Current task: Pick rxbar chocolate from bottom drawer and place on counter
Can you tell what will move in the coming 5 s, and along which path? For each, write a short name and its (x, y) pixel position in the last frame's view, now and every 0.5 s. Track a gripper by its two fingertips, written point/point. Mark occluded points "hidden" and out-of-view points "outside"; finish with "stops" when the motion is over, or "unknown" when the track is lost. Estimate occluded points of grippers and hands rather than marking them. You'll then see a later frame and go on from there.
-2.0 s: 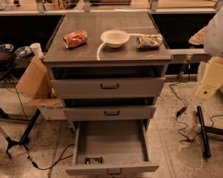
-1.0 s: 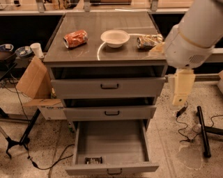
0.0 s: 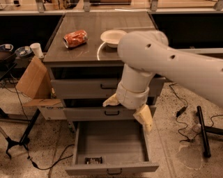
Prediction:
robot gripper: (103, 105)/(148, 133) (95, 117)/(138, 145) (86, 123)/(124, 153) (85, 121)/(122, 152) (84, 120)/(120, 149) (82, 118)/(118, 144) (81, 115)/(115, 136) (84, 119)/(116, 137) (83, 126)/(115, 139) (80, 133)/(112, 140) (76, 136)/(107, 141)

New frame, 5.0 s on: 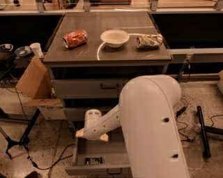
robot gripper: (76, 136)/(107, 141) (78, 141)/(108, 146) (80, 147)/(109, 151) (81, 152)/(109, 155) (80, 155)/(107, 158) (81, 158)/(108, 160) (81, 159)/(108, 161) (83, 160)/(107, 162) (85, 161)/(106, 162) (88, 161)/(105, 162) (90, 161)/(105, 162)

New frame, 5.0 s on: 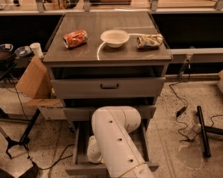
black rxbar chocolate bar: hidden hidden hidden hidden hidden hidden hidden hidden (105, 103) (104, 94) (103, 88)
robot gripper: (90, 161)/(105, 162) (92, 160)/(107, 161) (94, 158)/(108, 160) (96, 155)/(110, 156) (97, 148)/(111, 149) (97, 140)/(113, 140) (97, 129)/(114, 129) (96, 117)/(115, 115) (96, 105)/(116, 104) (95, 98)/(115, 95) (93, 92)/(114, 89)

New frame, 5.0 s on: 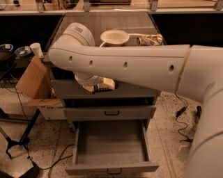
black rxbar chocolate bar: (103, 88) (96, 67) (90, 50) (89, 38) (91, 30) (93, 18) hidden hidden hidden hidden hidden
robot gripper: (93, 92)/(114, 89) (85, 72)/(108, 67) (79, 55)/(101, 49) (78, 43)/(100, 38) (80, 33)/(101, 30) (84, 21)/(103, 18) (96, 11)/(114, 9) (98, 12)/(115, 12) (102, 15)/(117, 16) (110, 12)/(123, 16) (119, 10)/(129, 15)

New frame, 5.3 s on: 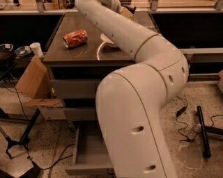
black rxbar chocolate bar: (128, 10) (131, 10) (135, 10) (139, 10) (146, 12) (153, 14) hidden hidden hidden (150, 23) (148, 27)
robot gripper: (124, 8)/(133, 15) (128, 8)/(136, 15) (132, 8)/(140, 14) (136, 8)/(144, 15) (142, 10)/(151, 15) (147, 12)/(157, 16) (148, 15)/(160, 18) (147, 17)/(161, 20) (145, 19)/(161, 21) (142, 22)/(160, 23) (136, 20)/(161, 23)

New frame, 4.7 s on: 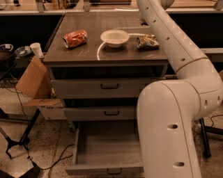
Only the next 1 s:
black rxbar chocolate bar: (150, 23) (146, 29) (142, 35)
robot gripper: (141, 22)/(159, 23) (134, 19)/(162, 23) (126, 15)/(165, 23)

